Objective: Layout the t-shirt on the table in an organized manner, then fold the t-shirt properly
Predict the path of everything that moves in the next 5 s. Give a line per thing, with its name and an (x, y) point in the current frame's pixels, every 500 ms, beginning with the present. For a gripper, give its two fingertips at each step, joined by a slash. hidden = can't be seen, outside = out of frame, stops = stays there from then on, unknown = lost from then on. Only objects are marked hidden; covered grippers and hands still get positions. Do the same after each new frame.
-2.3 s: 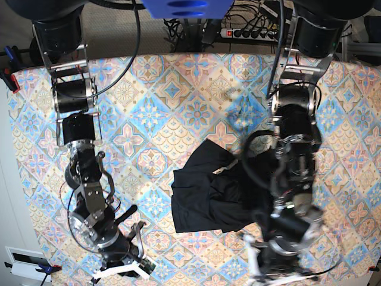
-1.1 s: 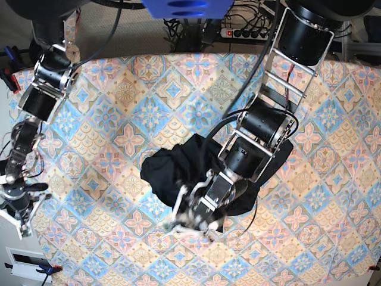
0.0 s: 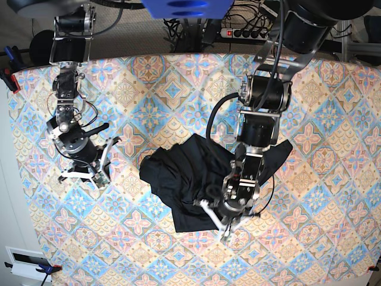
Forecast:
black t-shirt: (205, 180) (205, 180) (205, 180) (205, 180) (205, 180) (205, 180) (205, 180) (205, 180) (205, 180) (205, 180) (202, 191)
robot's left gripper: (212, 224)/(211, 223) (236, 191)/(235, 191) (237, 190)/(236, 190) (237, 189)/(235, 189) (237, 189)/(235, 189) (237, 189)/(236, 189) (237, 189)/(236, 190) (237, 189)/(236, 190) (237, 190)/(236, 190) (237, 190)/(235, 191) (205, 240)/(203, 240)
robot's right gripper: (103, 179)/(100, 181) (142, 157)/(137, 161) (160, 150)/(152, 160) (161, 185)/(152, 191) (166, 180)/(158, 185) (176, 179)/(168, 184) (187, 184)/(178, 189) (171, 182)/(163, 186) (172, 181)/(164, 185) (168, 183)/(168, 183) (147, 229)/(146, 229)

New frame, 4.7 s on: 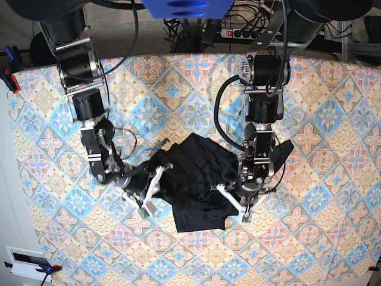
black t-shirt: (205, 180) (197, 198) (181, 204) (163, 202) (137, 202) (115, 214) (110, 228) (101, 226) (149, 206) (211, 183) (274, 167)
robot's left gripper: (233, 200)/(232, 200) (197, 256)/(195, 256) (192, 278)/(190, 278) (171, 271)/(169, 270) (139, 268)/(137, 266) outside outside outside outside outside outside
robot's right gripper: (170, 190)/(169, 191) (131, 239)/(131, 239) (77, 236)/(77, 237) (57, 198)/(56, 198) (33, 181)/(32, 181) (2, 254)/(1, 254) outside outside outside outside outside

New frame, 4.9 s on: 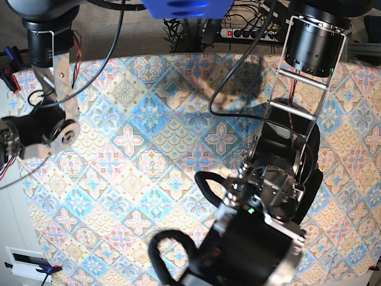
black t-shirt: (286, 170) (226, 158) (189, 152) (194, 153) (197, 155) stops
robot's left gripper: outside (176, 254)/(174, 253) (183, 247)/(181, 246) (201, 269)/(191, 265) (173, 239)/(146, 216) (263, 197)/(227, 198) (272, 160)/(236, 157) (254, 165)/(217, 156) (223, 160)/(190, 143) (185, 168)/(155, 146) (181, 173)/(151, 150)
robot's right gripper: outside outside (2, 225)/(2, 225) outside (26, 214)/(25, 213) (142, 223)/(137, 226) (151, 219)/(146, 220) (152, 223)/(147, 224) (176, 216)/(171, 218) (185, 213)/(180, 215) (184, 220)/(179, 223)

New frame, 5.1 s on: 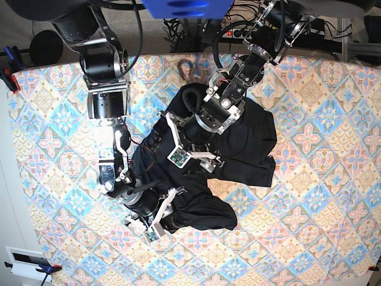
robot's left gripper: (179, 173)/(152, 152) (199, 148)/(183, 135) (217, 125)/(201, 113) (230, 122)/(214, 111) (230, 119)/(213, 109) stops
robot's right gripper: (180, 220)/(175, 223) (177, 206)/(173, 209) (188, 204)/(184, 208) (169, 205)/(164, 207) (166, 220)/(162, 223) (168, 226)/(164, 228) (165, 211)/(161, 212) (173, 206)/(166, 210) (170, 209)/(160, 215) (167, 203)/(156, 209) (162, 194)/(157, 197)

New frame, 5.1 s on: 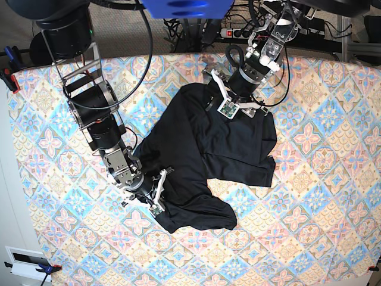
black t-shirt: (197, 155) (187, 167) (150, 175) stops
robot's left gripper: (228, 121)/(211, 109) (228, 120)/(211, 109) (227, 121)/(210, 110) (227, 114)/(210, 103) (215, 128)/(213, 127) (206, 148)/(198, 145) (211, 147)/(204, 144) (233, 121)/(227, 118) (194, 159)/(187, 156) (208, 149)/(202, 147) (244, 127)/(238, 124)
robot's right gripper: (162, 195)/(160, 196) (102, 216)/(101, 216) (49, 200)/(48, 200) (55, 187)/(48, 185) (62, 197)/(54, 195) (80, 179)/(71, 178) (84, 170)/(76, 168) (80, 186)/(73, 183) (79, 189)/(72, 186) stops

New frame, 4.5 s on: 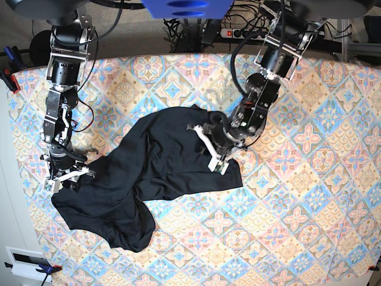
black t-shirt: (150, 175) (150, 175) (150, 175) (150, 175) (155, 174) (170, 173) (188, 171) (194, 169) stops
robot's left gripper: (205, 150)/(199, 148) (244, 129)/(239, 126) (198, 162)/(192, 160) (210, 160)/(204, 158) (237, 143)/(232, 141) (262, 140)/(257, 139) (308, 134)/(303, 134) stops
robot's right gripper: (79, 187)/(72, 184) (79, 188)/(72, 185) (78, 191)/(71, 188) (78, 189)/(71, 187) (79, 190)/(71, 187) (79, 189)/(71, 186) (79, 189)/(71, 186) (94, 177)/(87, 172) (94, 166)/(87, 161) (88, 165)/(79, 159) (90, 168)/(82, 162)

